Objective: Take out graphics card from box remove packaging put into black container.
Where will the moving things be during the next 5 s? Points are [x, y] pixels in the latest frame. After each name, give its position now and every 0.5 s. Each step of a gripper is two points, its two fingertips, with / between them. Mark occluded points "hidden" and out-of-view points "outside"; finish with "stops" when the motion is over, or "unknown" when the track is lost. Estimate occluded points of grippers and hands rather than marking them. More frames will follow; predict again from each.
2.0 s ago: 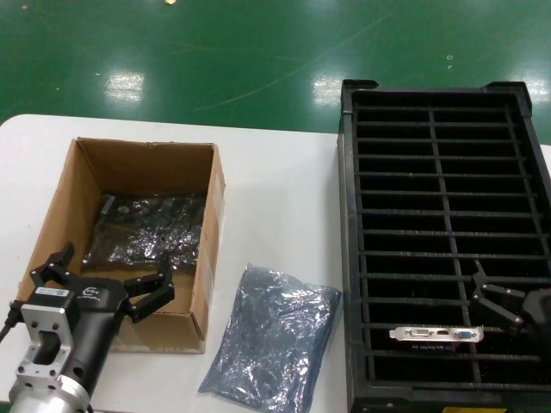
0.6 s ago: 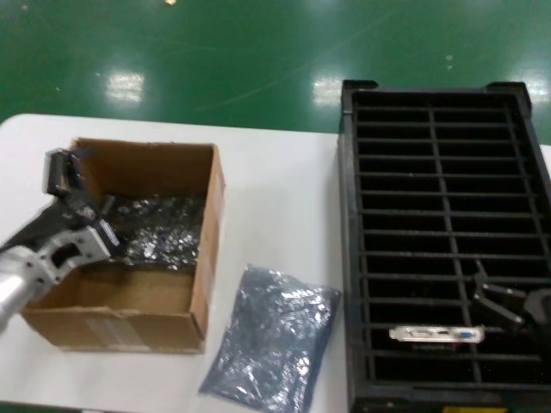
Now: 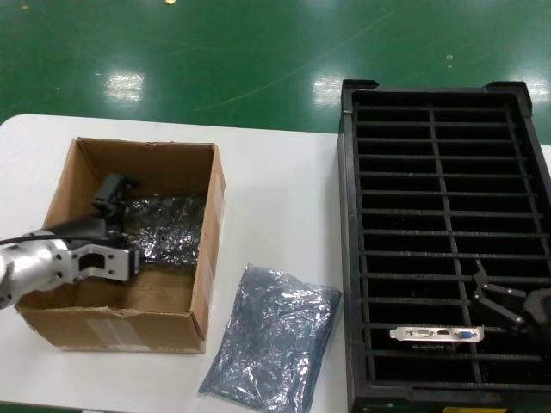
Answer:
graphics card: [145, 230] [145, 230] [145, 230] [145, 227] [145, 220] [140, 206] [126, 170] [145, 183] [217, 254] [232, 275] [232, 275]
translucent gray antistatic bag: [150, 232] [150, 232] [150, 232] [151, 228] [151, 222] [147, 206] [138, 164] [161, 173] [229, 248] [238, 274] [238, 274]
robot's left gripper: [137, 178]/[141, 251] [160, 200]/[154, 267] [158, 217]/[154, 266] [155, 224]/[154, 250] [150, 222]/[150, 230] [145, 194]/[145, 198] [119, 138]/[120, 142] [131, 139]/[133, 144] [221, 238]/[221, 243] [233, 258]/[233, 263] [233, 258]/[233, 263]
robot's right gripper: [484, 260]/outside [484, 260]/outside [484, 260]/outside [484, 260]/outside [484, 260]/outside [484, 260]/outside [484, 260]/outside [484, 260]/outside [484, 260]/outside [484, 260]/outside [459, 240]/outside

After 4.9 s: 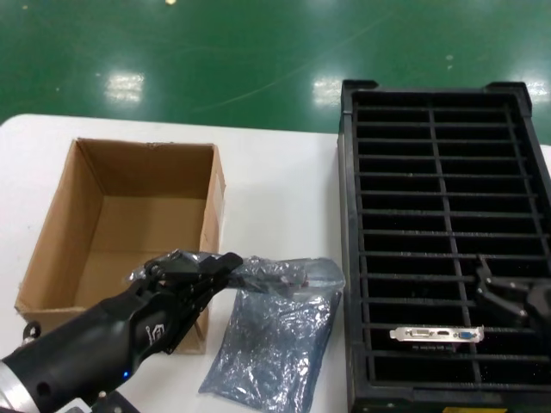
robot's right gripper: [482, 253]/outside [405, 210]/[496, 177] [386, 236]/[452, 190] [358, 253]/[389, 218] [343, 262]/[355, 245] [353, 269]/[356, 264] [328, 274]/[331, 269] [314, 268]/[315, 263] [291, 265]/[293, 260] [283, 281]/[285, 276] [275, 294]/[279, 280]

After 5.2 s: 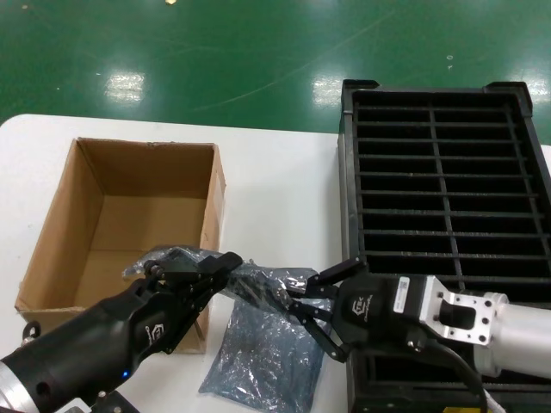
graphics card: [226, 277] [228, 273] [231, 277] [229, 276] [228, 275] [242, 279] [260, 285] [256, 289] [253, 288] [263, 284] [279, 281]
translucent gray antistatic bag: [232, 280] [229, 274] [235, 281] [231, 277] [229, 276] [242, 279] [259, 282] [250, 284] [243, 282] [251, 279] [259, 275]
robot's right gripper: [273, 291]/[277, 280] [278, 270]/[280, 266] [279, 287]/[282, 279] [264, 286]/[275, 262] [257, 280]/[263, 268] [275, 271]/[280, 261] [297, 274]/[302, 262] [273, 292]/[278, 279] [266, 294]/[269, 281] [279, 282]/[284, 269] [297, 279]/[301, 266]

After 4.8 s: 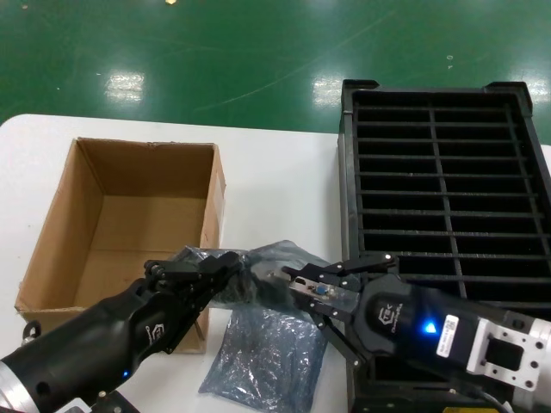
graphics card: [272, 283] [290, 277] [329, 247] [410, 201] [471, 179] [451, 238] [443, 263] [442, 268] [446, 273] [450, 287] [446, 297]
translucent gray antistatic bag: [260, 278] [258, 272] [264, 256] [267, 247] stops
robot's right gripper: [289, 280]/[294, 267] [310, 274]/[315, 261] [356, 246]/[362, 232] [449, 192]/[457, 178] [534, 173]/[543, 159] [471, 236]/[475, 223] [447, 262]/[448, 250] [452, 252]/[454, 240] [458, 259]/[459, 247] [460, 275]/[461, 262] [457, 284]/[457, 271]

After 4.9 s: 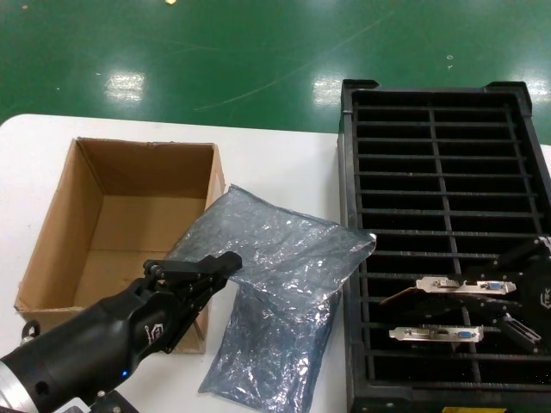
graphics card: [447, 297] [445, 298] [440, 299] [434, 305] [429, 307] [424, 309] stops
translucent gray antistatic bag: [270, 247] [270, 247] [270, 247] [270, 247] [271, 247] [271, 246] [286, 236] [308, 220] [306, 241] [300, 272] [292, 267]
robot's left gripper: [233, 258]/[233, 263] [233, 258]/[233, 263] [233, 258]/[233, 263] [233, 258]/[233, 263] [233, 258]/[233, 263] [233, 258]/[233, 263] [234, 257]/[234, 262] [268, 208]/[272, 214] [267, 256]/[271, 259] [270, 253]/[276, 258] [215, 188]/[239, 205]
robot's right gripper: [457, 284]/[457, 271] [457, 284]/[457, 272] [446, 285]/[446, 273] [435, 291]/[435, 278] [431, 277]/[433, 249] [469, 153]/[522, 107] [523, 151]/outside [520, 153]/outside stops

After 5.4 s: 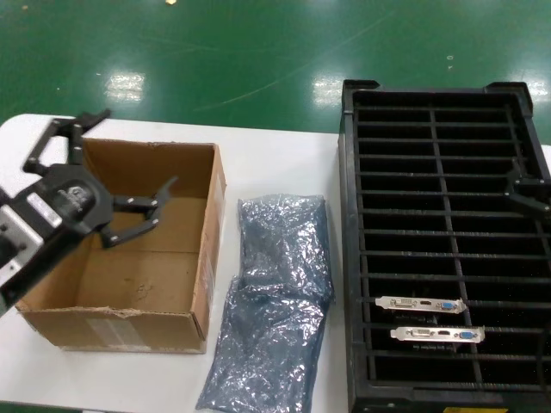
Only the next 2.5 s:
robot's left gripper: [114, 118]/[168, 171] [84, 125]/[160, 188] [68, 148]/[160, 203] [64, 176]/[158, 215] [62, 208]/[157, 232] [64, 242]/[157, 252]
robot's right gripper: [520, 154]/outside [508, 163]/outside [496, 180]/outside [489, 200]/outside [486, 225]/outside [486, 254]/outside

